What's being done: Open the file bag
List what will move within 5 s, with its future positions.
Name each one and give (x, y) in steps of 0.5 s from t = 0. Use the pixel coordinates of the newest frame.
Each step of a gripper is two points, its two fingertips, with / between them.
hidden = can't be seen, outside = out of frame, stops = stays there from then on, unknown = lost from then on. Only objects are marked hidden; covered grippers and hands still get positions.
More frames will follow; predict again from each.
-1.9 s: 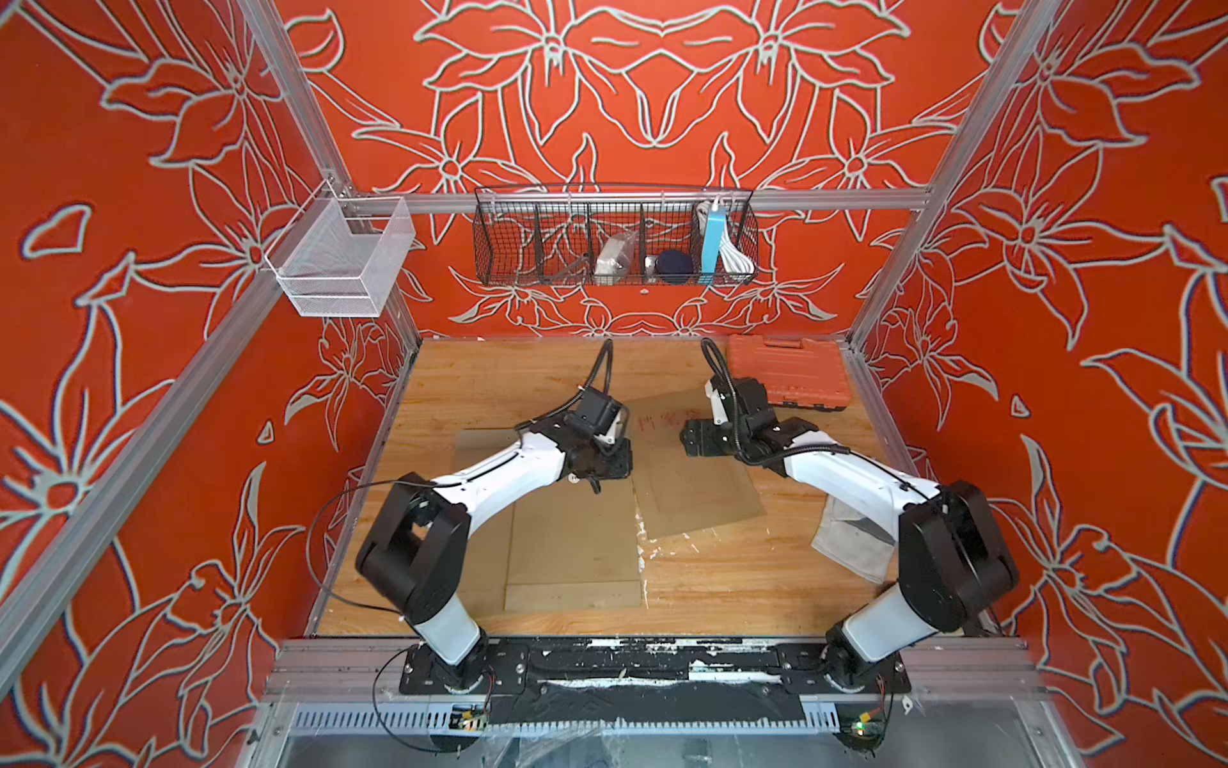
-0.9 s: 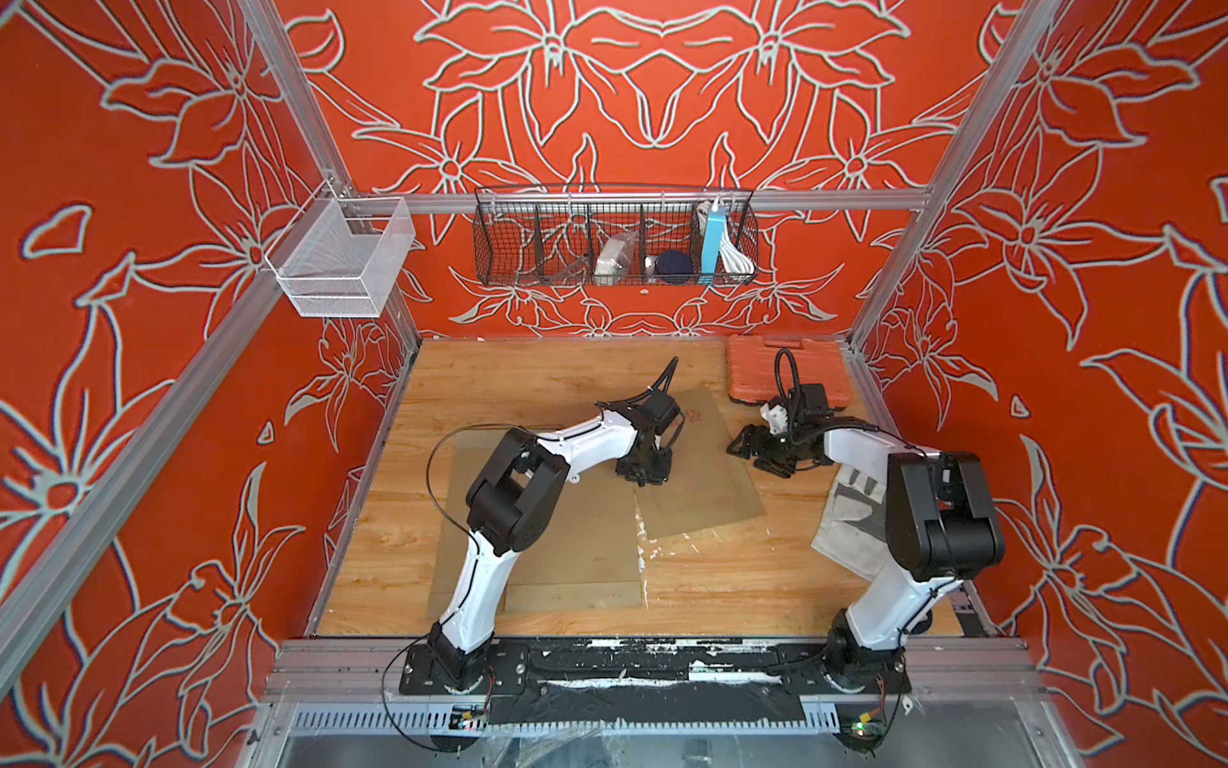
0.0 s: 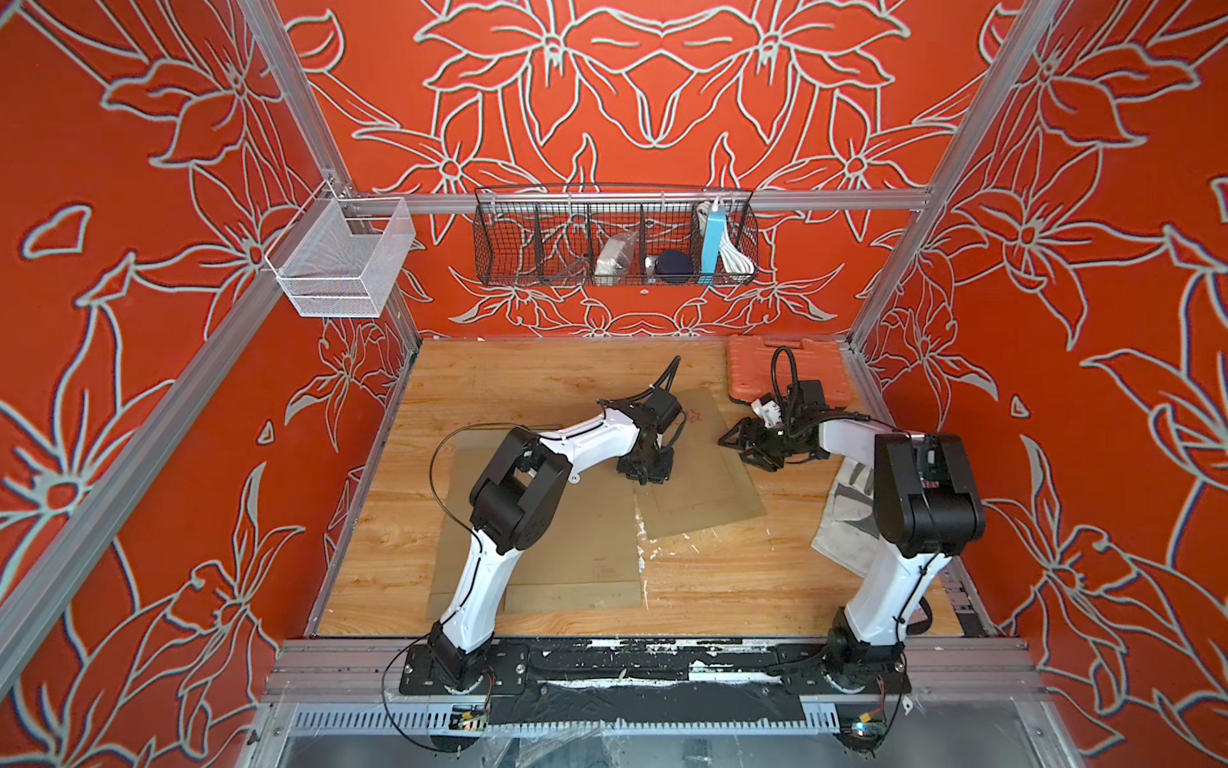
brown paper file bag: (691, 463) (691, 463) (691, 463) (708, 450) (733, 431) (732, 432) (731, 433) (739, 426) (710, 394) (674, 373) (684, 348)
robot's left gripper: (647, 477)/(661, 480) (649, 477)/(663, 479) (650, 476)/(664, 478) (653, 474)/(674, 477) (666, 446)/(703, 460) (675, 478)/(717, 520) (719, 494)/(753, 547) (735, 485)/(751, 514) (745, 486)/(746, 488) (692, 440)/(694, 441) (649, 401)/(651, 402)
robot's right gripper: (720, 441)/(739, 456) (722, 441)/(736, 452) (728, 454)/(735, 459) (740, 465)/(740, 466) (755, 451)/(756, 451) (770, 431)/(771, 432) (775, 427)/(776, 428) (774, 428)/(775, 428) (773, 427)/(774, 429) (809, 382)/(841, 402) (782, 387)/(800, 407)

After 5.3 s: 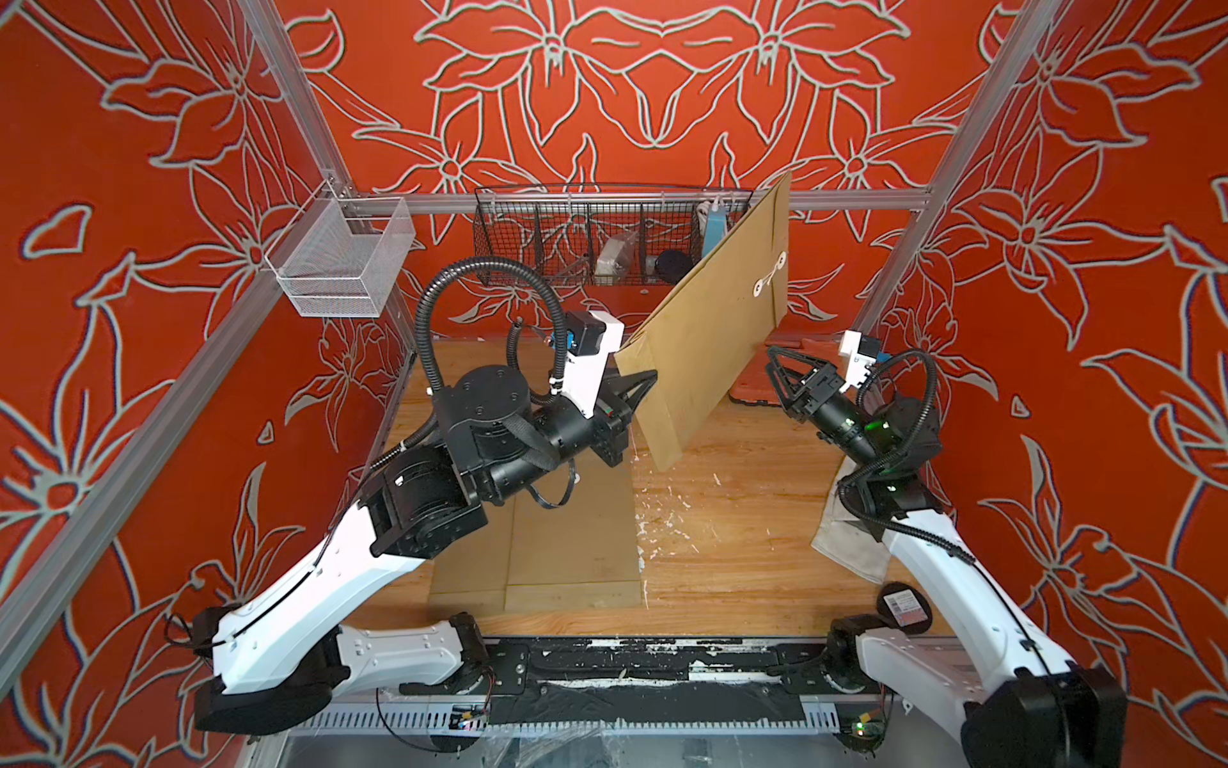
brown paper file bag: (710, 323) (707, 295) (707, 284) (710, 288) (808, 331) (731, 399) (721, 399) (714, 399) (700, 411) (688, 425) (652, 419)
robot's left gripper: (649, 381)/(651, 382) (652, 364)/(653, 365) (629, 353)/(630, 355) (600, 343)/(613, 348) (517, 350)/(564, 344) (569, 371)/(604, 388) (588, 372)/(609, 402) (617, 365)/(629, 390) (629, 367)/(632, 377) (628, 376)/(628, 377) (619, 382)/(620, 383)
robot's right gripper: (776, 365)/(781, 384) (774, 324)/(763, 338) (789, 279)/(771, 286) (804, 286)/(802, 287) (847, 327)/(849, 326) (784, 377)/(784, 375) (794, 383)/(794, 381) (783, 380)/(783, 379) (774, 379)/(774, 377) (763, 380)/(763, 379) (757, 382)/(774, 372)

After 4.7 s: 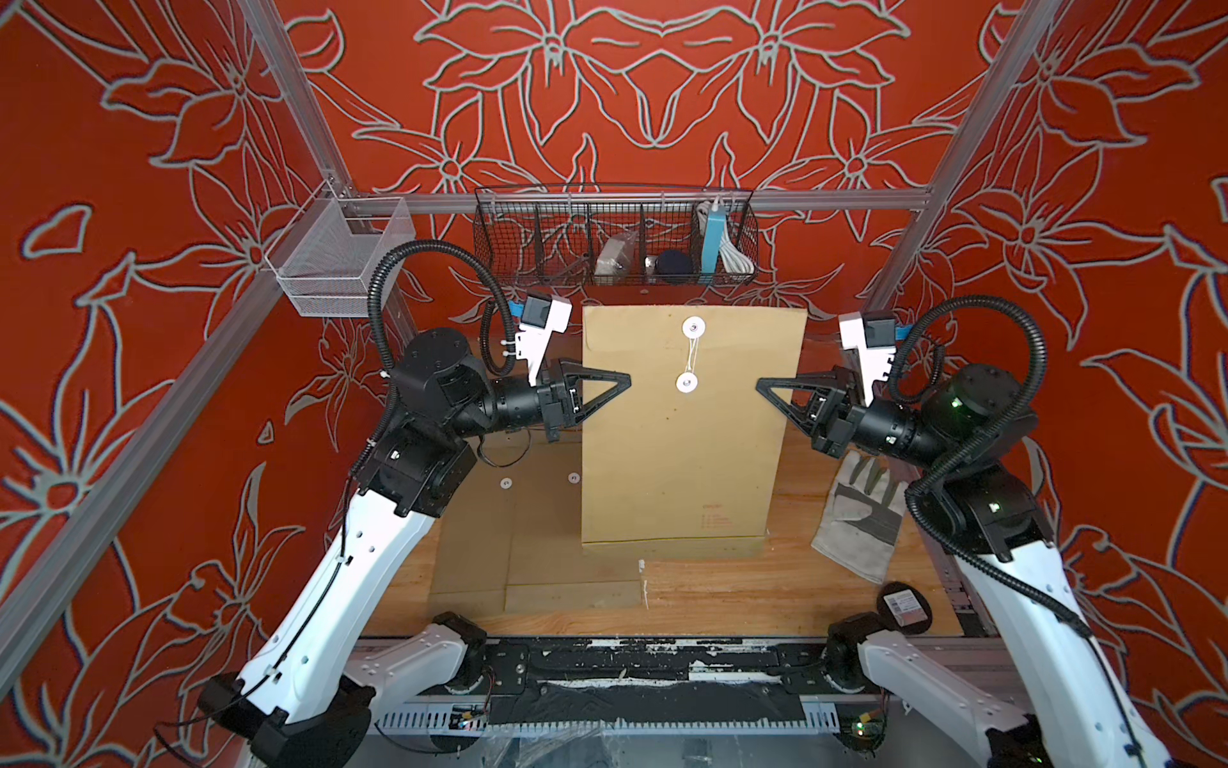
brown paper file bag: (685, 428) (624, 411) (610, 427) (604, 432) (604, 429) (604, 426) (607, 425) (608, 422) (604, 419) (601, 413) (602, 407)
robot's left gripper: (627, 379)/(628, 380) (604, 381)/(605, 382) (602, 395)/(603, 396) (605, 397)/(606, 398) (619, 402)/(620, 403) (623, 398)/(624, 400) stops
robot's right gripper: (760, 381)/(760, 380) (758, 381)/(784, 379) (706, 389)/(722, 388) (691, 383)/(705, 384) (667, 381)/(677, 384) (655, 385)/(663, 387) (654, 385)/(658, 386) (655, 384)/(655, 384) (659, 392)/(659, 392) (650, 386)/(659, 384) (648, 378)/(651, 377)

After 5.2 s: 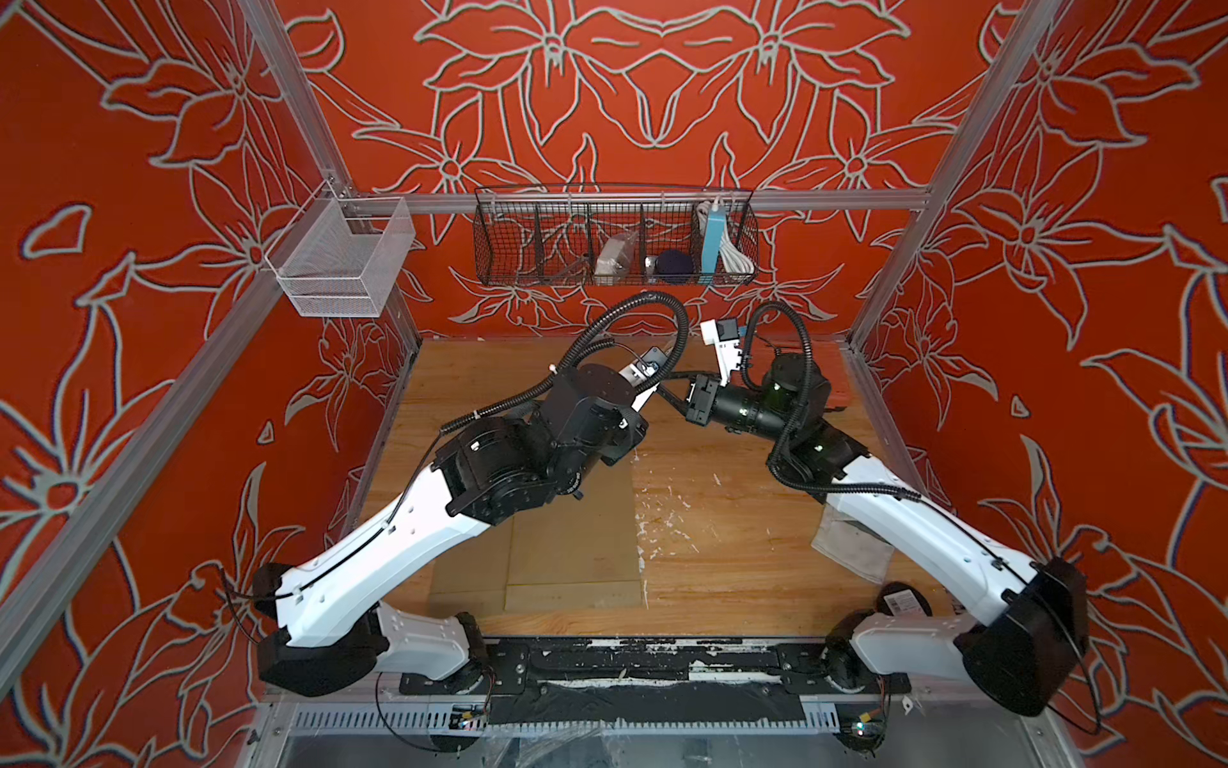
brown paper file bag: (602, 407) (602, 407) (603, 407) (605, 407) (611, 417) (622, 443) (634, 468) (643, 482) (649, 476) (649, 471) (642, 466)
robot's left gripper: (623, 389)/(625, 391) (623, 389)/(624, 391) (624, 390)/(626, 391) (624, 389)/(626, 391) (623, 392)/(624, 394) (627, 413)/(628, 414) (628, 437)/(629, 438) (649, 441)/(651, 442) (653, 437)/(654, 438) (648, 433)/(650, 434) (643, 429)/(645, 430)
robot's right gripper: (649, 379)/(649, 379) (656, 384)/(660, 383) (642, 380)/(646, 379) (644, 377)/(644, 377) (659, 385)/(660, 385) (675, 381)/(676, 380) (698, 389)/(698, 389) (716, 400)/(717, 400) (727, 407)/(729, 406) (726, 412)/(727, 412) (703, 426)/(704, 425)

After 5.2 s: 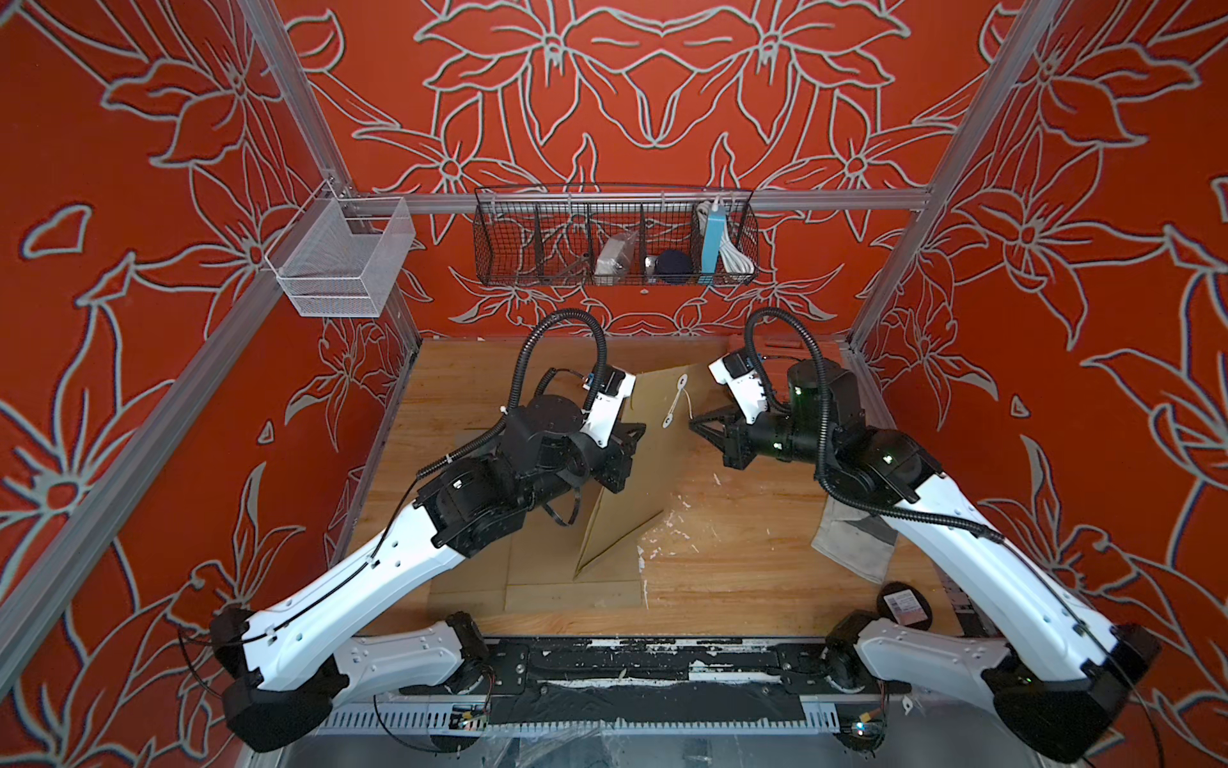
brown paper file bag: (639, 465) (637, 457) (629, 466) (628, 468) (641, 462) (650, 467) (648, 466) (644, 455) (656, 432) (651, 419) (649, 411)
robot's left gripper: (642, 426)/(643, 427) (643, 421)/(645, 422) (641, 430)/(643, 431) (634, 432)/(636, 433) (637, 421)/(638, 422) (642, 426)/(643, 427) (636, 427)/(637, 428) (632, 420)/(633, 421) (655, 404)/(656, 405) (652, 393)/(654, 394) (649, 390)/(650, 391)
robot's right gripper: (689, 424)/(690, 423) (675, 419)/(676, 419) (684, 391)/(685, 390) (713, 382)/(713, 381) (727, 390)/(729, 389) (741, 395)/(743, 395) (748, 398)/(749, 398) (734, 411)/(735, 410) (712, 405)/(713, 405) (686, 407)/(687, 406) (667, 414)/(667, 413)

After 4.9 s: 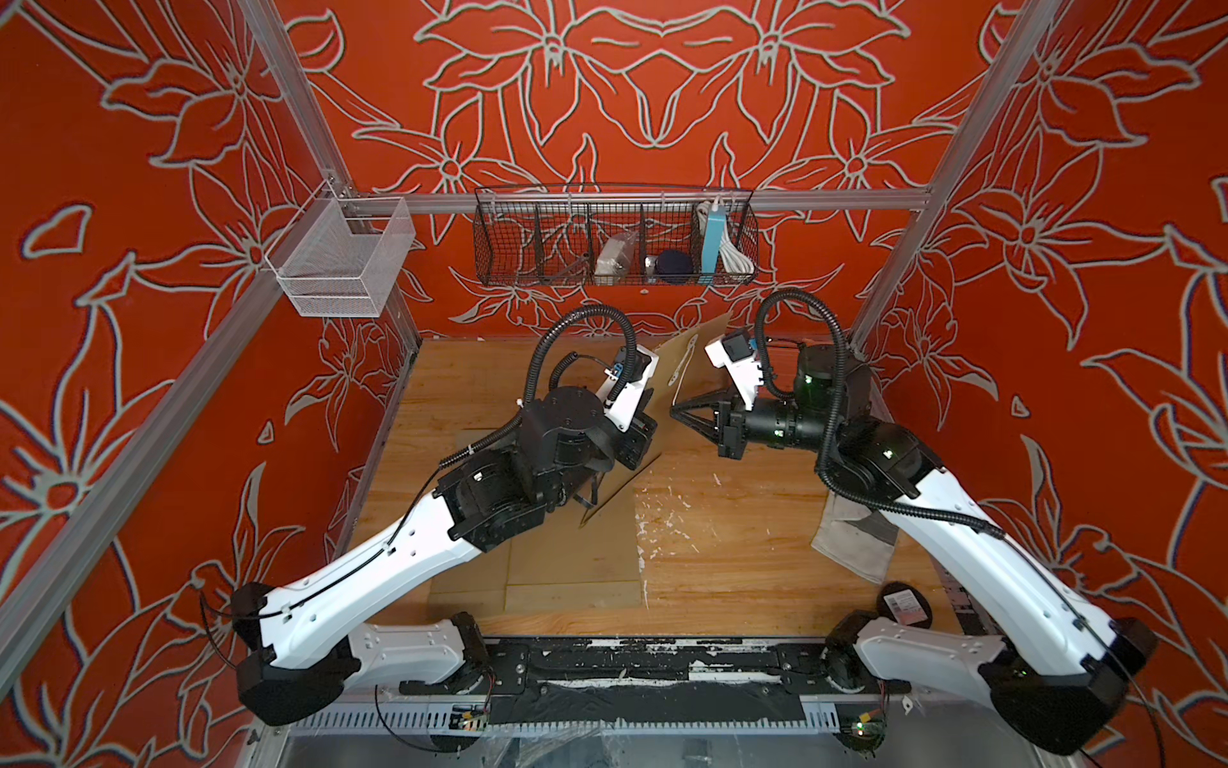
brown paper file bag: (649, 411) (649, 411) (645, 413) (637, 450) (642, 472) (644, 478) (645, 480) (646, 481) (644, 457) (645, 417) (668, 401)
robot's left gripper: (650, 390)/(651, 391) (647, 389)/(649, 390) (645, 390)/(647, 391) (647, 425)/(649, 426) (654, 438)/(656, 440) (658, 442)/(659, 444) (658, 447)/(660, 448) (658, 447)/(659, 449) (653, 448)/(654, 449) (630, 382)/(631, 382) (638, 365)/(639, 365)
robot's right gripper: (670, 411)/(671, 411) (659, 421)/(659, 420) (660, 420)/(660, 419) (705, 395)/(706, 394) (713, 376)/(714, 375) (729, 364)/(730, 364) (748, 357)/(750, 356) (768, 357)/(770, 357) (777, 359)/(778, 359) (729, 373)/(730, 372) (725, 385)/(727, 384)

